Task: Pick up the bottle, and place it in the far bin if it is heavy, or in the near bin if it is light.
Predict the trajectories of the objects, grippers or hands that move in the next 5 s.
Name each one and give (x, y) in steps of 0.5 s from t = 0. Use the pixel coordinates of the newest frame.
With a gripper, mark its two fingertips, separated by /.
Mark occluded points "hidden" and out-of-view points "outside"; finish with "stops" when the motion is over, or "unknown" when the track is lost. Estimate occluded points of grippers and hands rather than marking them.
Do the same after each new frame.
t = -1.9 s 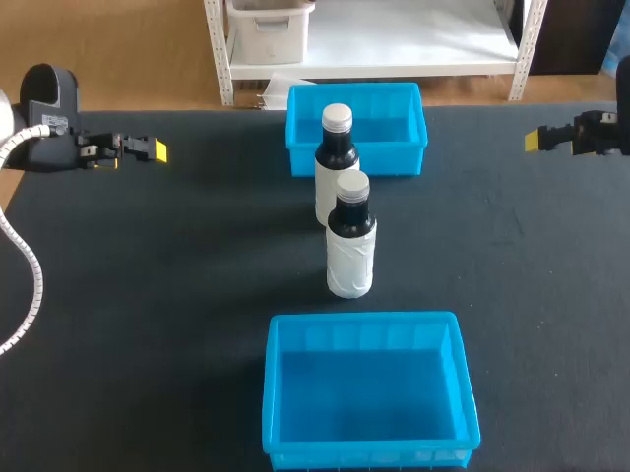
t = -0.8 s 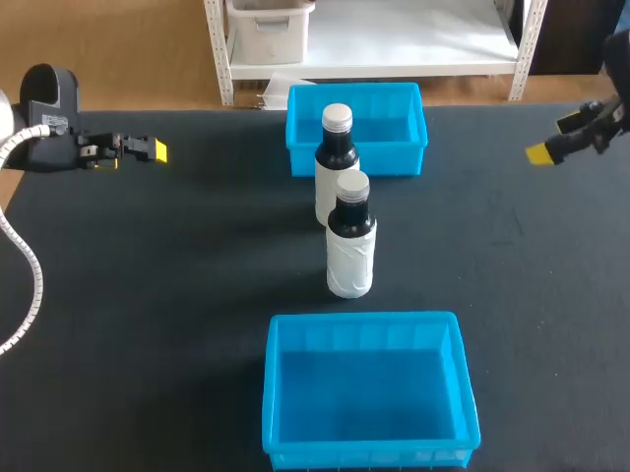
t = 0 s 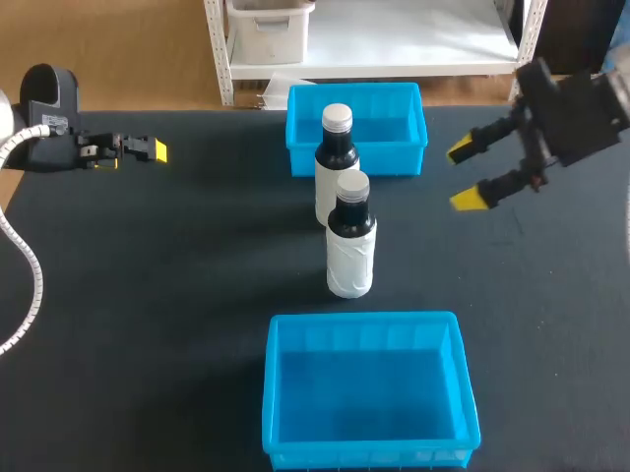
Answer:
dark bottle with wrinkled white label: (350, 238) (350, 238) (350, 238) (350, 238) (350, 238) (352, 239) (390, 227) (447, 216) (506, 177) (533, 135) (500, 99)
robot's right gripper: (453, 202)/(449, 160) (400, 226)/(396, 182) (369, 232)/(365, 190) (350, 234)/(346, 193) (341, 232)/(339, 199) (340, 221)/(338, 201) (376, 204)/(373, 185) (437, 193)/(434, 174) (498, 151)/(496, 132) (526, 106)/(525, 88) (498, 64)/(500, 48)

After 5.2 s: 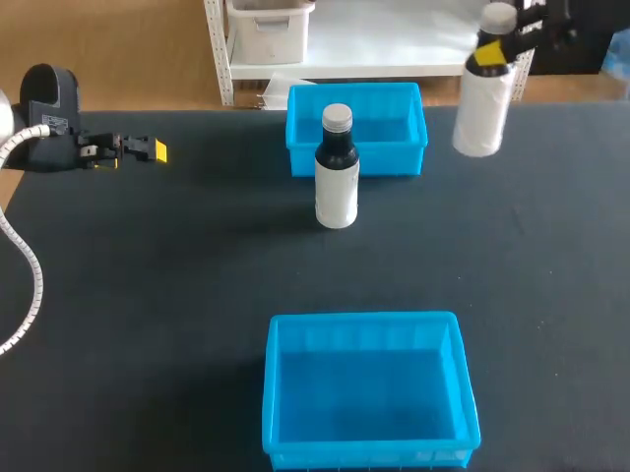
dark bottle with wrinkled white label: (486, 85) (449, 65) (406, 57) (369, 67) (346, 78) (331, 91) (325, 101) stops
robot's right gripper: (475, 56)/(478, 40) (437, 36)/(441, 21) (391, 30)/(395, 16) (355, 41)/(358, 27) (327, 54)/(331, 40) (317, 66)/(322, 52) (310, 80)/(315, 66) (309, 88)/(318, 69) (355, 80)/(366, 56) (429, 85)/(423, 62) (406, 137)/(391, 110)

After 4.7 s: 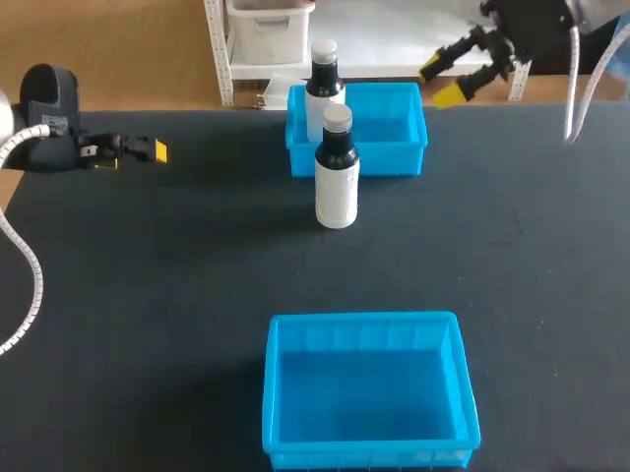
dark bottle with smooth white label: (337, 170) (337, 170) (337, 170) (337, 170) (337, 170) (337, 170) (340, 166) (379, 142) (438, 125) (489, 129) (488, 155)
robot's right gripper: (433, 105)/(420, 81) (387, 146)/(374, 117) (353, 154)/(352, 121) (336, 158)/(338, 123) (331, 159)/(332, 127) (326, 149)/(327, 131) (328, 145)/(328, 129) (364, 118)/(364, 103) (428, 95)/(428, 79) (487, 97)/(486, 80) (484, 128)/(477, 106)

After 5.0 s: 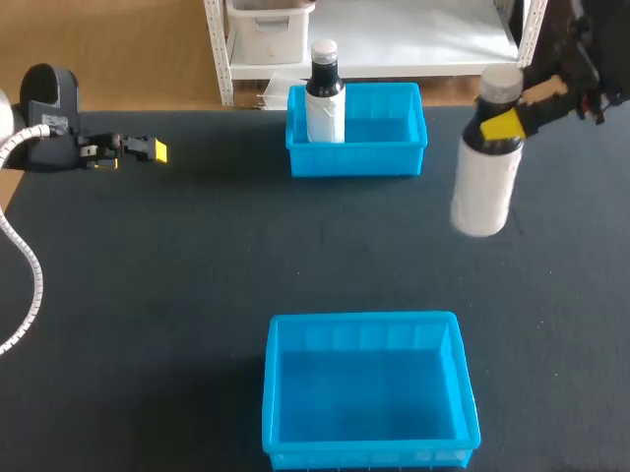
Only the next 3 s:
dark bottle with smooth white label: (488, 155) (434, 221) (379, 290) (349, 320) (326, 344) (327, 344) (331, 345)
robot's right gripper: (484, 128)/(477, 106) (431, 197)/(415, 172) (376, 269)/(355, 244) (338, 320)/(316, 296) (319, 334)/(296, 310) (326, 334)/(299, 306) (371, 326)/(326, 285)

